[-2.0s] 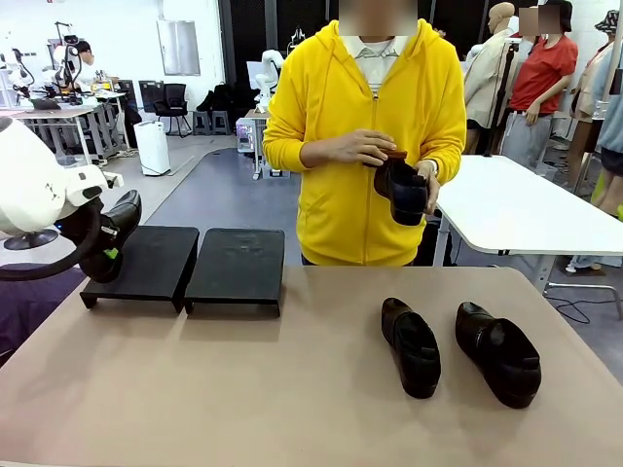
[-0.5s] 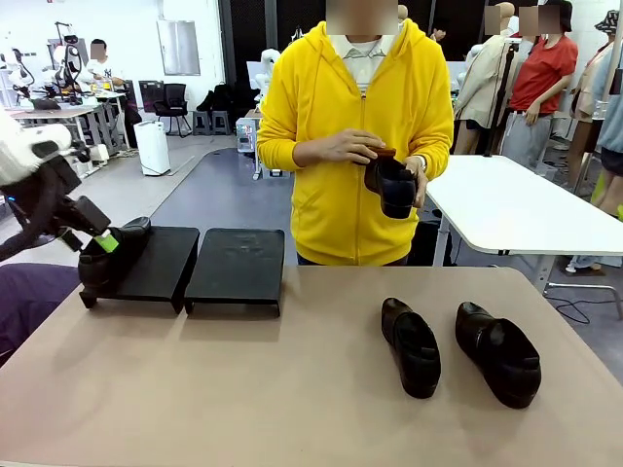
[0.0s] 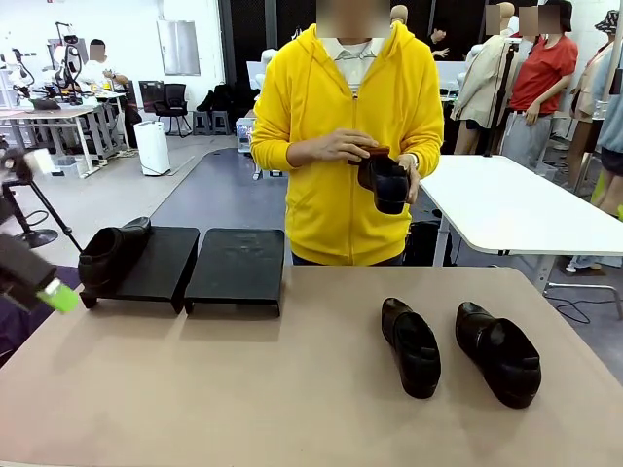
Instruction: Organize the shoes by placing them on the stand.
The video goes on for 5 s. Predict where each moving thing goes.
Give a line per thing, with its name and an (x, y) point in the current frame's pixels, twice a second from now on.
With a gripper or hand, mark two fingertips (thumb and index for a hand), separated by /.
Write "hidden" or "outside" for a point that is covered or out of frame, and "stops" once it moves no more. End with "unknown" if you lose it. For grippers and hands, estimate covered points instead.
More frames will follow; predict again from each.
black leather shoe: (386, 182) (383, 178) (383, 178) (386, 182) (392, 183) (414, 191) (477, 235) (556, 321) (565, 355) stops
brown wooden shoe brush: (368, 154) (365, 150) (360, 143) (343, 142) (346, 147) (358, 150) (362, 156) (360, 168) (361, 175) (359, 173) (351, 168)
hand on the left: (370, 139)/(379, 144) (362, 136)/(373, 140) (356, 130)/(366, 136) (335, 146)/(349, 148) (338, 152)/(350, 154) (351, 156)/(365, 158) (353, 162)/(366, 165) (349, 174)/(362, 178) (349, 181)/(361, 186) (348, 179)/(361, 183) (343, 174)/(354, 176)
hand on the right: (400, 168)/(404, 197) (397, 164)/(402, 194) (398, 164)/(402, 196) (402, 169)/(405, 197) (409, 169)/(412, 198) (431, 178)/(435, 206) (504, 221)/(511, 247) (592, 318)/(602, 332) (599, 347)/(612, 354) (577, 317)/(598, 334) (460, 278)/(472, 288)
robot's right gripper: outside outside outside outside outside (556, 323)/(525, 280) outside outside outside outside outside

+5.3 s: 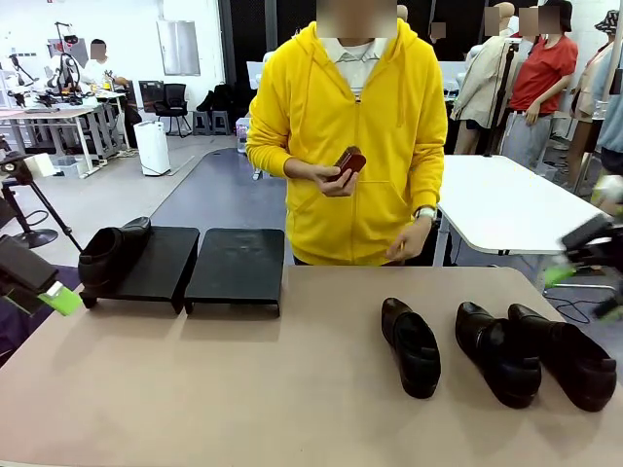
black leather shoe: (412, 347) (412, 347) (412, 347) (412, 347) (412, 347) (412, 347) (412, 347) (412, 349) (428, 335) (418, 330) (400, 329)
brown wooden shoe brush: (347, 164) (325, 219) (306, 259) hidden hidden hidden hidden hidden hidden hidden hidden
hand on the left: (340, 170)/(350, 171) (318, 227)/(329, 230) (299, 262)/(306, 270) outside outside outside (298, 264)/(293, 276) (297, 263)/(291, 276) (294, 263)/(288, 276) stops
robot's right gripper: (600, 318)/(552, 282) (444, 327)/(398, 314) (416, 328)/(371, 321) (420, 335)/(376, 328) (408, 337)/(367, 329) (409, 339)/(370, 333) (399, 341)/(381, 340) (393, 342)/(391, 342) (410, 325)/(408, 325) (433, 316)/(430, 316) (416, 314)/(413, 314)

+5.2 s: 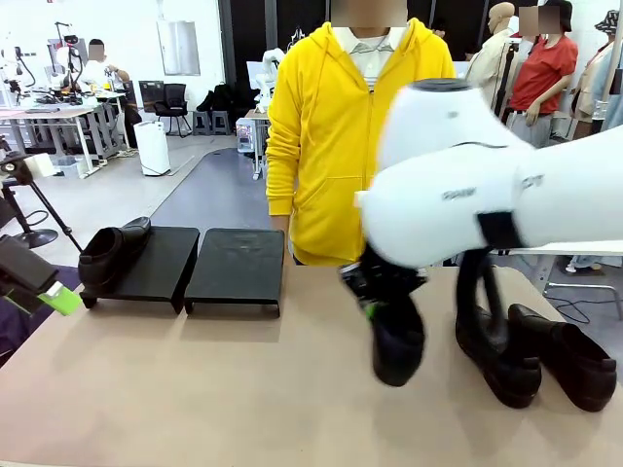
black leather shoe: (392, 328) (352, 352) (312, 376) (299, 379) stops
robot's left gripper: (71, 308)/(41, 306) (71, 308)/(41, 306) (71, 308)/(41, 306) (71, 308)/(41, 306) (71, 308)/(41, 306) (71, 308)/(41, 305) (71, 308)/(41, 306) (71, 308)/(41, 305) (71, 308)/(41, 306) (71, 308)/(41, 306) (91, 318)/(58, 316)
robot's right gripper: (380, 313)/(377, 312) (306, 351)/(303, 351) (291, 368)/(289, 368) (279, 368)/(277, 368) (294, 352)/(268, 354) (360, 296)/(312, 295) (532, 292)/(497, 275) (603, 320)/(565, 301) stops

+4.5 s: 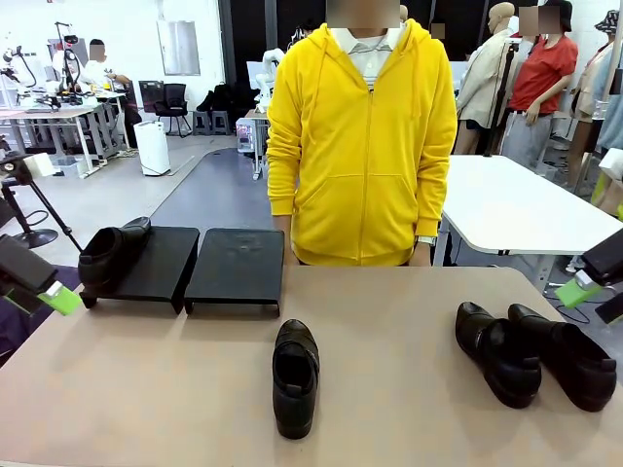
black leather shoe: (295, 378) (295, 378) (295, 378) (295, 378) (295, 378) (295, 378) (293, 378) (291, 377) (255, 336) (175, 304) (160, 286)
robot's left gripper: (71, 308)/(41, 306) (91, 318)/(58, 316) (249, 349)/(201, 346) (281, 342)/(235, 342) (287, 372)/(240, 369) (282, 374)/(253, 371) (271, 374)/(267, 374) (272, 369)/(271, 369) (227, 320)/(225, 319) (129, 287)/(127, 287) (152, 290)/(150, 290)

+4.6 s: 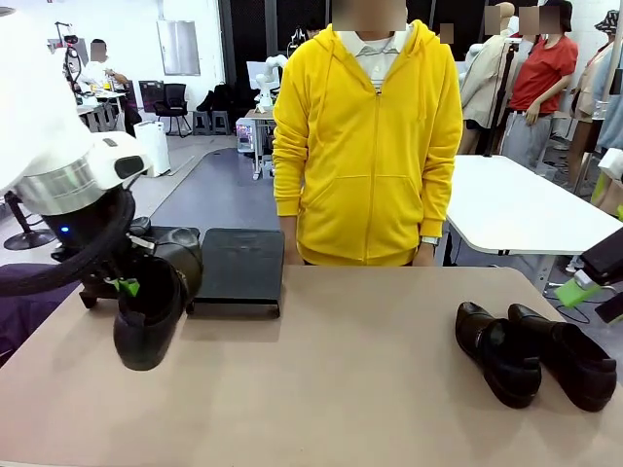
black leather shoe: (159, 298) (161, 283) (161, 266) (160, 246) (162, 236) (164, 239) (162, 241) (159, 248) (159, 253) stops
robot's left gripper: (130, 290)/(127, 290) (152, 291)/(149, 291) (131, 253)/(129, 253) (131, 241)/(130, 241) (146, 244)/(144, 245) (143, 248)/(142, 249) (146, 248)/(145, 248) (141, 252)/(140, 252) (146, 247)/(134, 249) (155, 243)/(124, 247) (161, 232)/(125, 234)

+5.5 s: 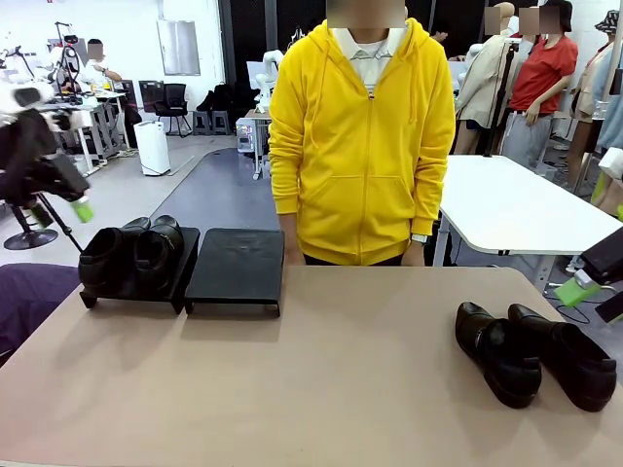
hand on the left: (304, 262)/(297, 275) (306, 262)/(300, 276) (306, 263)/(300, 277) (301, 267)/(295, 280) (295, 270)/(291, 283) (294, 271)/(289, 284) (295, 270)/(290, 283) (296, 269)/(291, 282) stops
hand on the right: (401, 267)/(408, 278) (405, 268)/(411, 280) (408, 270)/(415, 282) (409, 275)/(416, 287) stops
robot's left gripper: (85, 223)/(49, 227) (91, 295)/(55, 304) stops
robot's right gripper: (600, 318)/(560, 299) (600, 318)/(560, 299) (600, 318)/(561, 299) (600, 318)/(561, 299) (600, 318)/(561, 299) (568, 329)/(517, 334) (562, 314)/(510, 323) (556, 331)/(505, 335) (555, 344)/(507, 342) (547, 348)/(500, 346) (537, 350)/(507, 349)

